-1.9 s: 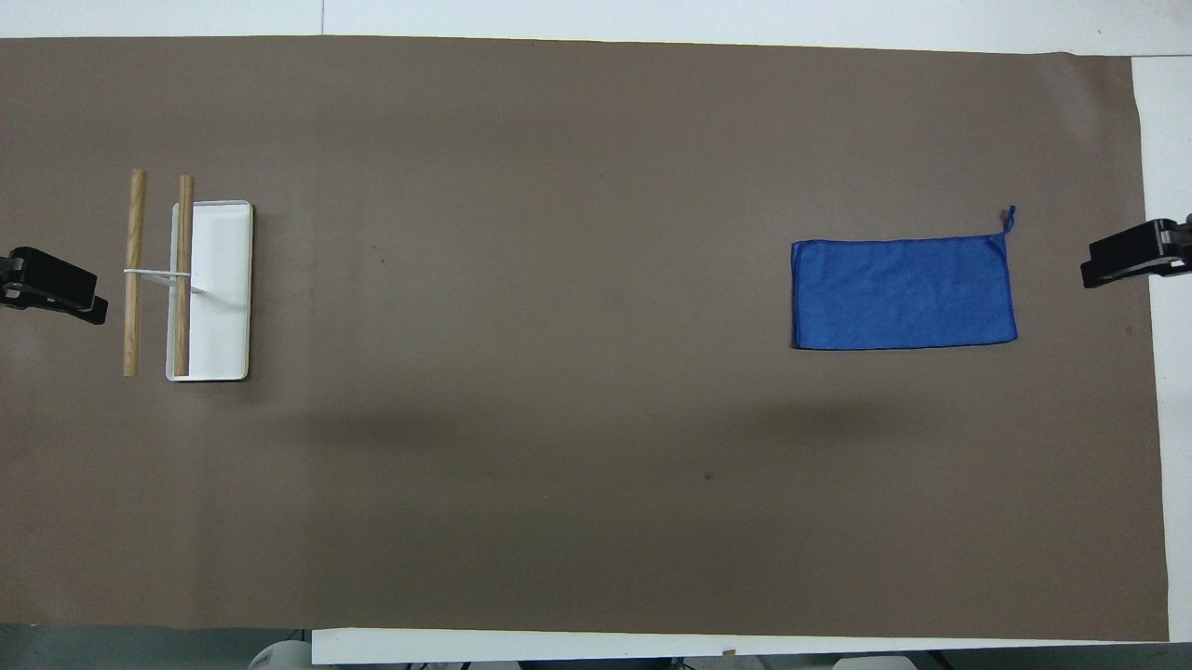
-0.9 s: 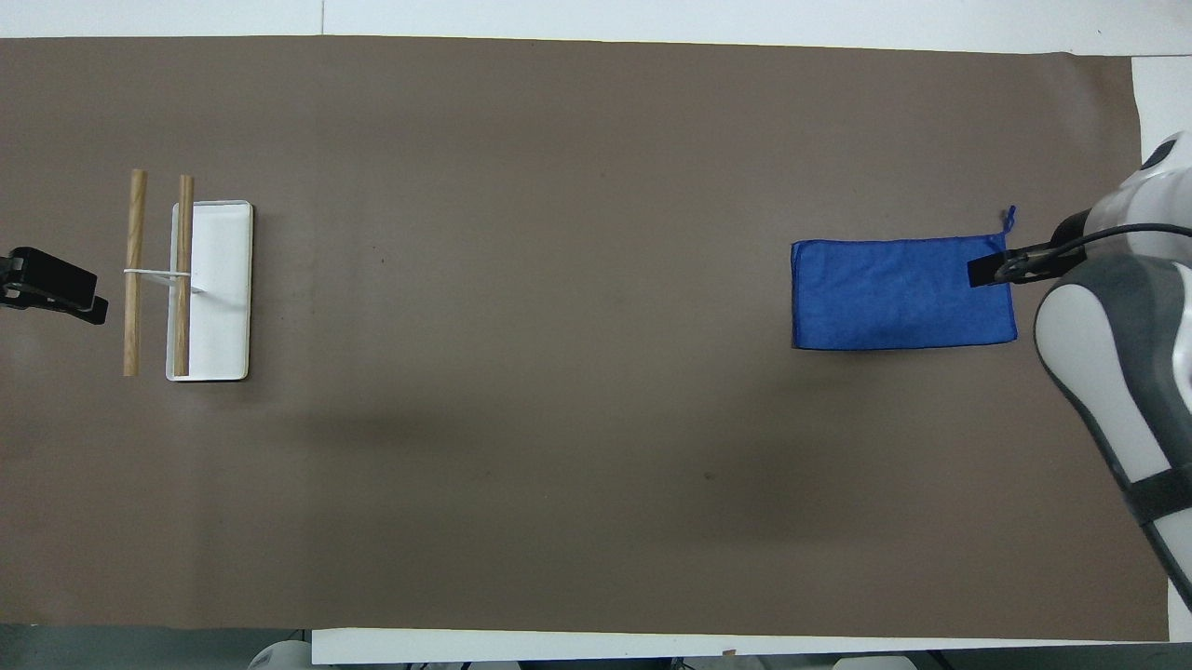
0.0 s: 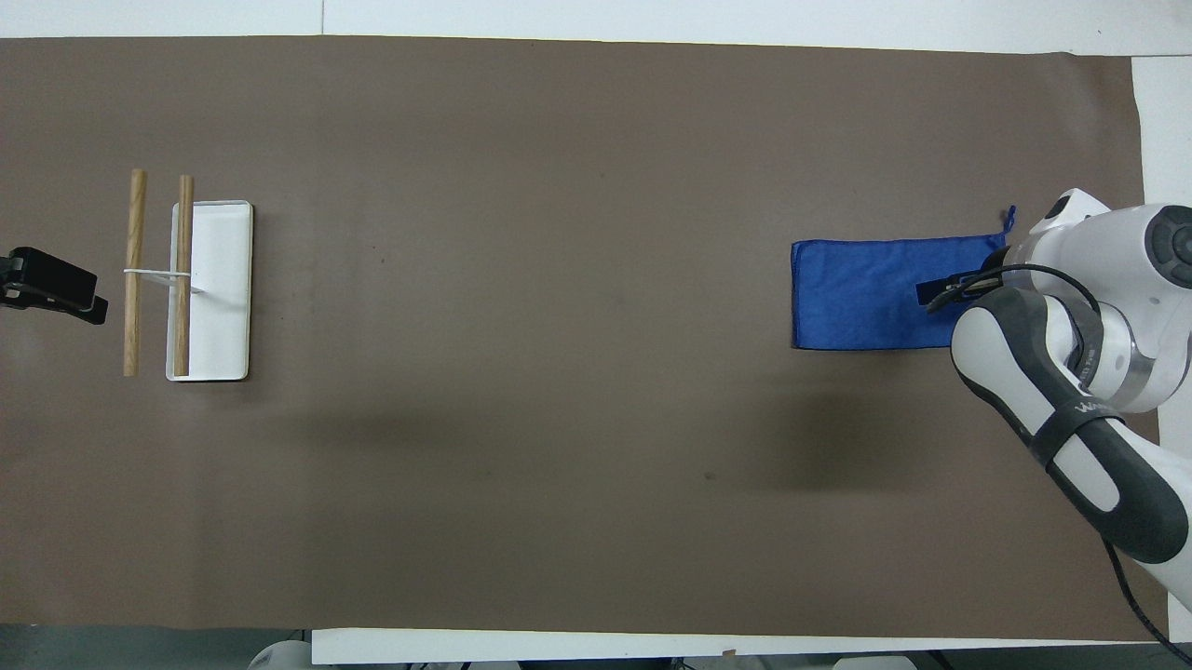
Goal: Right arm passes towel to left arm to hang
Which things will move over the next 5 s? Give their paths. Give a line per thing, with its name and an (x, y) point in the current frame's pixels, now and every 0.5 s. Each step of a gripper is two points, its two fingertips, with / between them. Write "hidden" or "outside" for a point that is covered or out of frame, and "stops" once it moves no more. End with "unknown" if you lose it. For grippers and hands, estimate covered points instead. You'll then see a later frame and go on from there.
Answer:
blue towel: (903, 292) (903, 292) (903, 294) (899, 294) (821, 307) (722, 323) (517, 328) (389, 332) (290, 337) stops
robot's left gripper: (93, 313)/outside (93, 313)/outside (93, 313)/outside (93, 313)/outside (93, 313)/outside (92, 318)/outside (163, 276)/(89, 335) (239, 260)/(228, 347) (248, 275)/(247, 360) (260, 310)/(260, 359) (269, 336)/(269, 338)
robot's right gripper: (984, 284)/(922, 294) (973, 290)/(914, 302) (954, 290)/(928, 297) (942, 292)/(938, 293) (889, 288)/(885, 288) (740, 294)/(735, 291) (551, 303)/(547, 298) (401, 295)/(398, 290) (333, 309)/(332, 303) stops

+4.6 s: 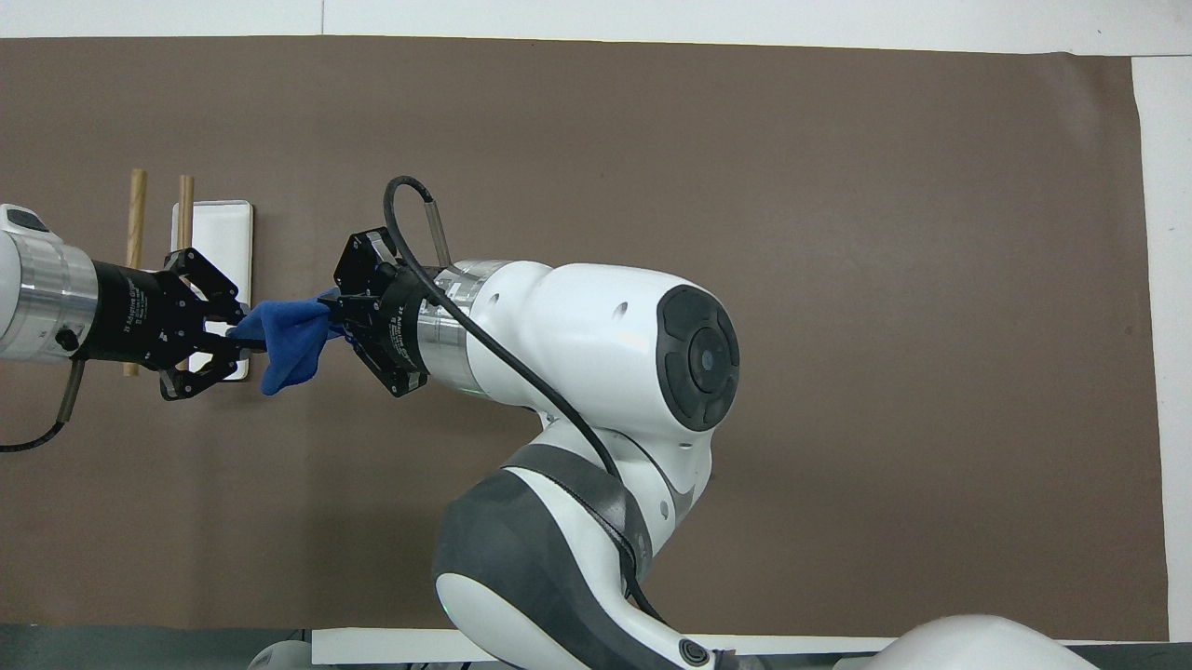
blue towel: (289, 339) (291, 340) (282, 337) (300, 324) (281, 300) (250, 266) (214, 259) (190, 257) (168, 249) (162, 244) (151, 246)
robot's left gripper: (262, 320)/(262, 352) (269, 337)/(269, 339) (269, 336)/(269, 338) (257, 297)/(257, 299) (225, 245)/(225, 247) (174, 199)/(172, 200) (154, 206)/(153, 206) (114, 197)/(112, 198) (81, 182)/(79, 181) (77, 173)/(75, 172) (53, 177)/(52, 176)
robot's right gripper: (330, 310)/(329, 303) (330, 310)/(329, 303) (339, 329)/(325, 281) (413, 317)/(356, 242) (630, 255)/(559, 233) (904, 261)/(827, 263) (1071, 275)/(981, 269) (1100, 279)/(1006, 273) stops

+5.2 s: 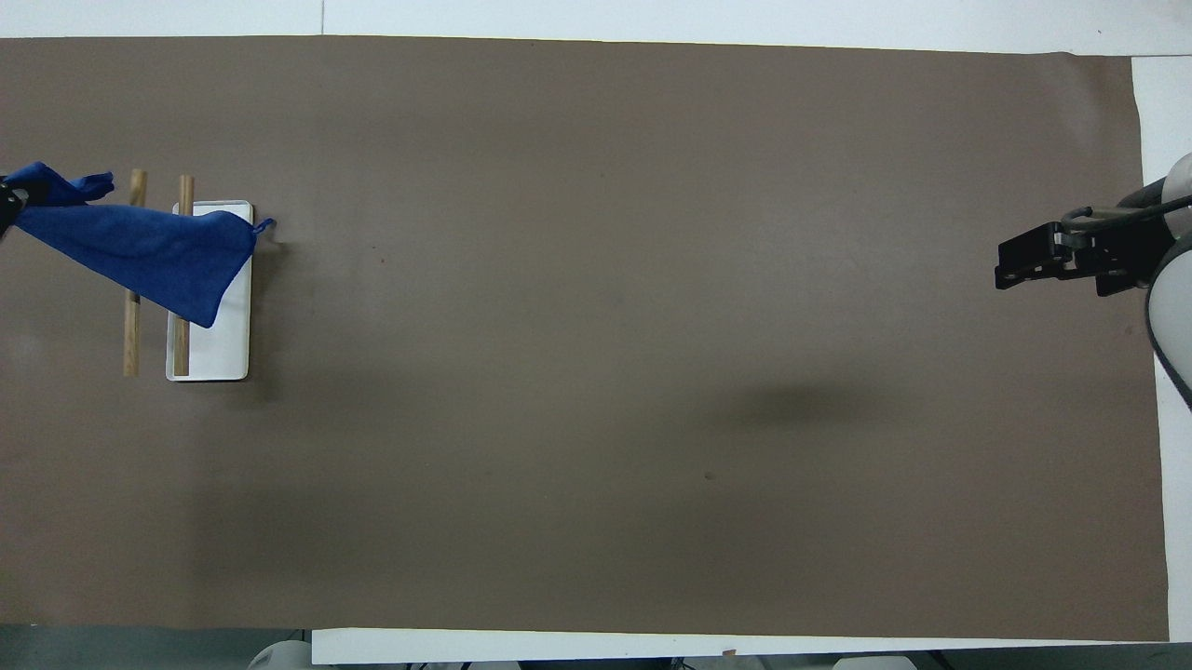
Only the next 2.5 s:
blue towel: (145, 247) (153, 257) (156, 262) (160, 265) stops
robot's left gripper: (36, 188)/(34, 187) (41, 235)/(37, 232) (45, 262)/(35, 251) (42, 268)/(7, 238) (22, 279)/outside (17, 271)/outside

